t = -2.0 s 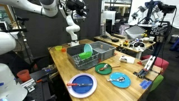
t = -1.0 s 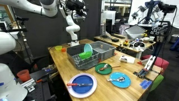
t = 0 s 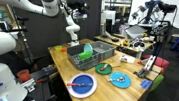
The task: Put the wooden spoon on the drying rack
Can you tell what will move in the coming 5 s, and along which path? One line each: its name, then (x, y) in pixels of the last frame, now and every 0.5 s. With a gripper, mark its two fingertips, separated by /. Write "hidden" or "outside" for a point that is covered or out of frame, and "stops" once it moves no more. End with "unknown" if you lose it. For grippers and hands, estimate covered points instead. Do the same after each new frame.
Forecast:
gripper: (90, 8)/(89, 14) (96, 5)/(96, 11) (99, 1)/(99, 8) (99, 1)/(99, 8) (99, 3)/(99, 10) (100, 15)/(98, 21) (100, 24)/(96, 28) (99, 24)/(96, 28) (99, 25)/(96, 30) (99, 35)/(95, 36) (102, 40)/(98, 40)

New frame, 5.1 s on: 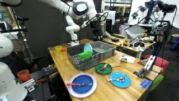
gripper: (102, 40)/(98, 40) (102, 40)/(98, 40) (102, 46)/(98, 44) (107, 55)/(104, 51) (102, 60)/(100, 56) (100, 63)/(98, 59) (100, 63)/(98, 59) (99, 65)/(97, 61) (101, 67)/(99, 62) (104, 67)/(102, 62) (104, 67)/(103, 63)

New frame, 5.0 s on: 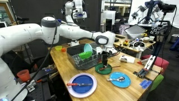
wooden spoon: (109, 68) (109, 68) (109, 68) (109, 68) (109, 68) (109, 67) (109, 67) (109, 66) (104, 60) (98, 56) (88, 55)
gripper: (104, 67)/(103, 63) (104, 67)/(103, 63) (104, 67)/(103, 63) (104, 70)/(103, 65) (105, 71)/(104, 67) (105, 70)/(105, 68) (105, 69)/(105, 68) (106, 67)/(106, 66) (101, 61)/(101, 60) (95, 57)/(95, 56) (85, 57)/(85, 55)

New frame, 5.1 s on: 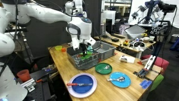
wooden spoon: (87, 55) (82, 55) (80, 55) (76, 55) (69, 54) (66, 52) (64, 49) (64, 47) (64, 44) (64, 43) (65, 39)
gripper: (84, 57)/(84, 55) (79, 56)/(78, 55) (79, 56)/(78, 55) (75, 57)/(74, 56) (69, 56)/(68, 55) (65, 53)/(64, 52) (65, 53)/(64, 52) (66, 49)/(65, 49) (66, 46)/(64, 46) (66, 46)/(64, 46) (67, 40)/(66, 41)

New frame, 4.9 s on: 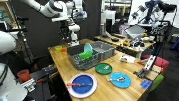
wooden spoon: (65, 40) (65, 37) (65, 37) (64, 37) (64, 38) (65, 39) (68, 40) (70, 41) (72, 42) stops
gripper: (67, 42)/(66, 42) (66, 39)/(65, 39) (66, 39)/(65, 39) (66, 38)/(64, 39) (66, 38)/(64, 38) (67, 39)/(65, 39) (70, 38)/(68, 39) (72, 39)/(71, 39) (74, 40)/(72, 40) (74, 42)/(73, 42) (73, 43)/(72, 43)

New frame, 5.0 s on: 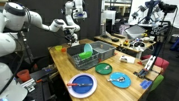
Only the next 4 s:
gripper: (73, 43)/(72, 43) (72, 43)/(71, 43) (72, 42)/(70, 43) (74, 40)/(69, 40) (75, 36)/(69, 36) (75, 34)/(69, 35) (73, 37)/(65, 37) (71, 43)/(62, 42) (69, 45)/(60, 45)

